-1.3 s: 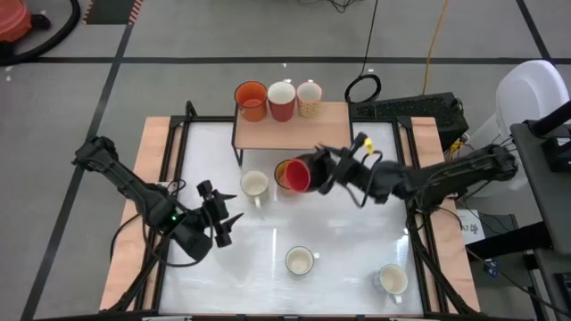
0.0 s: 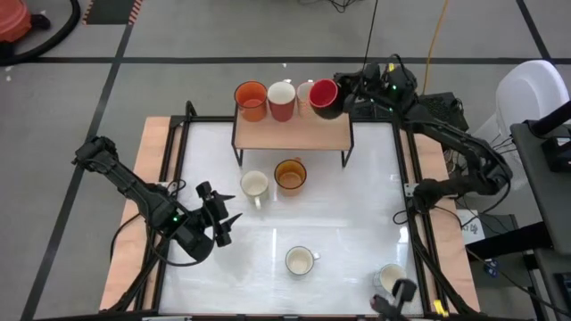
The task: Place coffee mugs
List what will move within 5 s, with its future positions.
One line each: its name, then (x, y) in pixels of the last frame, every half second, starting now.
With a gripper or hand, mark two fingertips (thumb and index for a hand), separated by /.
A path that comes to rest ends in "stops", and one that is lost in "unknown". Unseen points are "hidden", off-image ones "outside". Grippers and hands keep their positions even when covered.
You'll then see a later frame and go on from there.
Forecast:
black mug with red interior: (327, 98) (328, 102) (330, 105) stops
human hand: outside outside outside (356, 300)/(363, 279) (357, 299)/(366, 279) (359, 298)/(369, 278) (362, 298)/(377, 278) (366, 297)/(382, 277) (367, 297)/(383, 277) (372, 300)/(388, 282) (377, 304)/(393, 287)
robot's right gripper: (335, 73)/(336, 72) (337, 75)/(338, 74) (333, 80)/(333, 79) (332, 85)/(332, 84) (332, 88)/(332, 86) (333, 87)/(334, 83) (337, 85)/(339, 79) (340, 87)/(343, 80) (340, 87)/(343, 81) (340, 88)/(343, 81) (347, 87)/(350, 80)

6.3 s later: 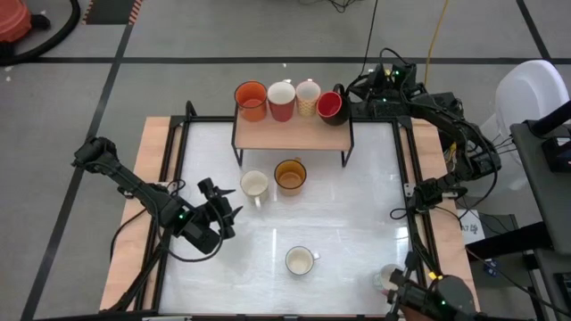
human hand: (389, 311)/(396, 293) (393, 317)/(401, 300) outside outside outside outside outside outside outside (383, 318)/(393, 312) (380, 314)/(392, 307)
robot's left gripper: (236, 191)/(243, 206) (237, 190)/(243, 206) (242, 183)/(249, 198) stops
robot's right gripper: (349, 87)/(349, 86) (356, 79)/(357, 78) (341, 102)/(344, 95) (317, 125)/(318, 117) (325, 124)/(324, 113) (333, 120)/(332, 109) (337, 123)/(336, 121) (339, 120)/(339, 119) (342, 118)/(342, 117) (340, 119)/(340, 119) (341, 124)/(341, 122)

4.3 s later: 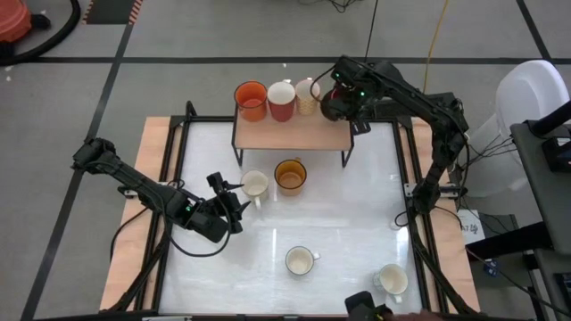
human hand: (384, 319)/(394, 314) (381, 316)/(392, 309) (379, 312)/(390, 304) (378, 310)/(389, 302) outside outside outside outside (339, 317)/(346, 303) (340, 317)/(347, 305) (341, 318)/(349, 308)
robot's right gripper: (341, 118)/(341, 117) (341, 121)/(341, 120) (338, 120)/(336, 115) (337, 119)/(335, 112) (340, 115)/(337, 105) (340, 115)/(337, 104) (322, 103)/(325, 92) (305, 109)/(306, 98) (305, 103)/(306, 93) (305, 102)/(306, 95) (307, 101)/(307, 101)

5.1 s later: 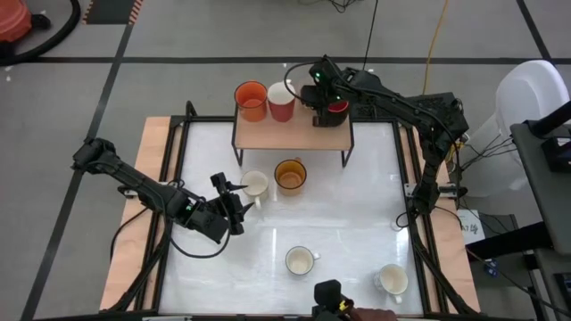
waffle-patterned cream mug: (305, 95) (305, 98) (307, 100) (308, 104) (307, 109) stops
robot's right gripper: (307, 102)/(307, 102) (306, 108)/(306, 108) (308, 107)/(308, 106) (309, 112)/(309, 112) (309, 113)/(309, 112) (310, 112)/(310, 107) (308, 116)/(308, 109) (303, 119)/(303, 110) (295, 144)/(295, 138) (299, 132)/(299, 131) (302, 124)/(302, 124)

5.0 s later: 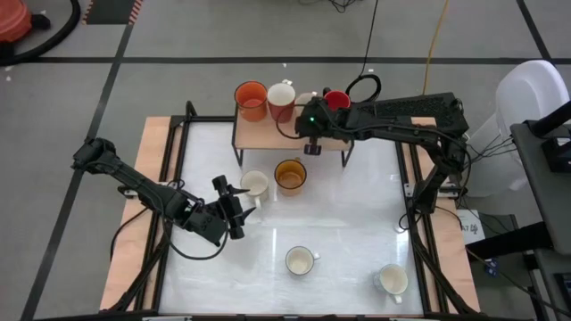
robot's left gripper: (250, 191)/(256, 207) (250, 191)/(256, 207) (251, 192)/(256, 209) (251, 192)/(257, 209) (252, 192)/(257, 209) (252, 193)/(257, 209) (252, 193)/(257, 209) (252, 192)/(257, 209) (251, 192)/(257, 209) (251, 204)/(253, 221) (252, 202)/(250, 217)
robot's right gripper: (302, 124)/(302, 124) (302, 117)/(302, 117) (302, 118)/(302, 118) (324, 134)/(324, 134) (331, 133)/(331, 133) (332, 125)/(332, 125) (331, 123)/(331, 123) (330, 121)/(330, 121) (322, 135)/(322, 135) (319, 166)/(319, 166) (324, 203)/(324, 203)

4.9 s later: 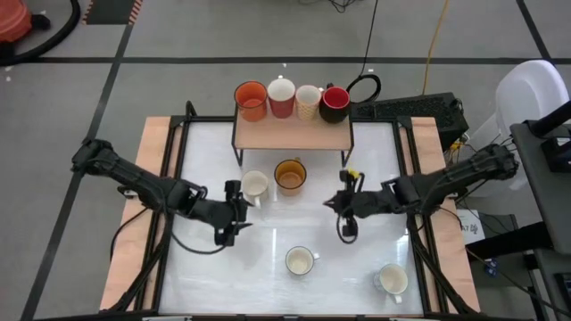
pale green mug with white handle: (255, 186) (255, 186) (255, 186) (255, 186) (251, 183) (250, 179) (250, 158) (248, 140) (243, 125) (238, 111) (233, 95)
robot's left gripper: (254, 206)/(252, 223) (249, 193)/(246, 203) (246, 191)/(242, 200) (248, 190)/(244, 199) (247, 193)/(246, 195) (248, 191)/(248, 193) (253, 169)/(253, 170) (253, 153)/(253, 155) (245, 138)/(245, 139) (239, 128)/(239, 129) (232, 106)/(233, 108)

